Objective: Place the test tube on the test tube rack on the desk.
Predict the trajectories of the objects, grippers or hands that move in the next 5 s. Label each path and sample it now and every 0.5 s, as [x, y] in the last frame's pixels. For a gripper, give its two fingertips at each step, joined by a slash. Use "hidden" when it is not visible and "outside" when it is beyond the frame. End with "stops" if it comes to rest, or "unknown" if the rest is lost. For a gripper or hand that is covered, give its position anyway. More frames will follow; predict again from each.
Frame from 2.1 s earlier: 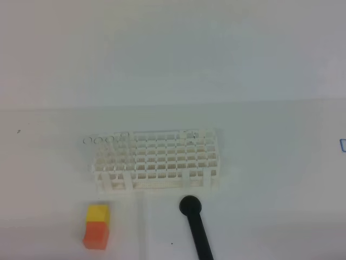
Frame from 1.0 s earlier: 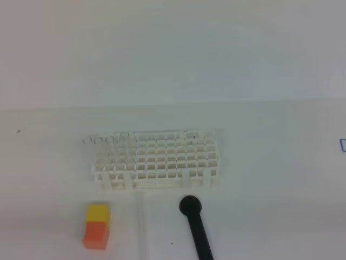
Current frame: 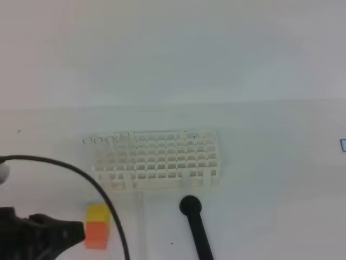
clear glass test tube: [142, 227] [142, 227] [142, 227] [142, 227] [142, 227] [140, 209] [137, 178] [110, 115] [76, 69] [72, 98] [83, 102]
left gripper: [82, 224]/[84, 237] [150, 229]/[151, 242] [130, 234]/[151, 238] [131, 238]/[151, 240] [135, 240]/[149, 241] [134, 227]/[146, 229] [130, 203]/[143, 209] [112, 145]/[122, 156] [95, 104]/[105, 117] [96, 136]/[113, 146] [103, 140]/[120, 150]
right gripper: outside outside outside outside outside outside outside outside outside [255, 154]/[262, 131] [118, 96]/[133, 68]

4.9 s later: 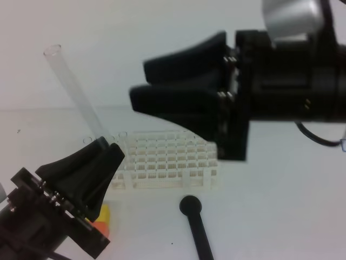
clear glass test tube: [82, 101] [90, 109] [97, 114] [100, 114] [100, 114] [111, 102] [127, 85] [131, 81] [134, 78] [142, 94] [124, 85]
left gripper: [103, 139]/[119, 149] [106, 145]/[123, 156] [111, 149]/[127, 160] [112, 150]/[128, 161] [108, 150]/[126, 161] [82, 182]/[98, 192] [40, 238]/[49, 246] [25, 250]/[33, 256] stops
right gripper: [131, 99]/[145, 71] [64, 84]/[81, 57] [57, 84]/[76, 59] [58, 81]/[69, 64] [58, 81]/[68, 66] [71, 66]/[81, 52] [91, 46]/[103, 33] [96, 42]/[108, 29] [100, 38]/[112, 26] [110, 55]/[122, 45] [103, 44]/[117, 40]

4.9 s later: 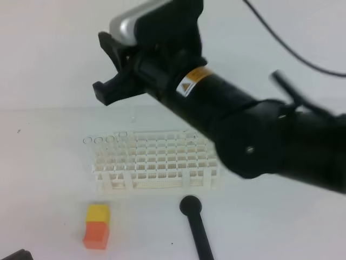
clear glass test tube: [123, 79] [126, 110] [131, 119] [134, 124] [131, 133] [134, 138] [136, 142] [136, 147] [136, 150] stops
right gripper: [102, 36]/[116, 32] [109, 74]/[121, 68] [115, 85]/[128, 81] [118, 91]/[131, 88] [117, 105]/[129, 101] [121, 112]/[133, 108] [124, 118]/[136, 115] [124, 124]/[135, 120] [125, 128]/[136, 125] [125, 129]/[136, 126] [120, 104]/[133, 100]

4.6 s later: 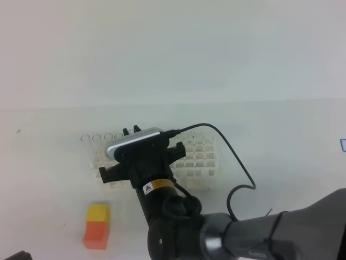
right gripper: [125, 129]/[136, 126] [119, 98]/[132, 93] [113, 66]/[129, 61] outside outside outside outside outside outside outside outside

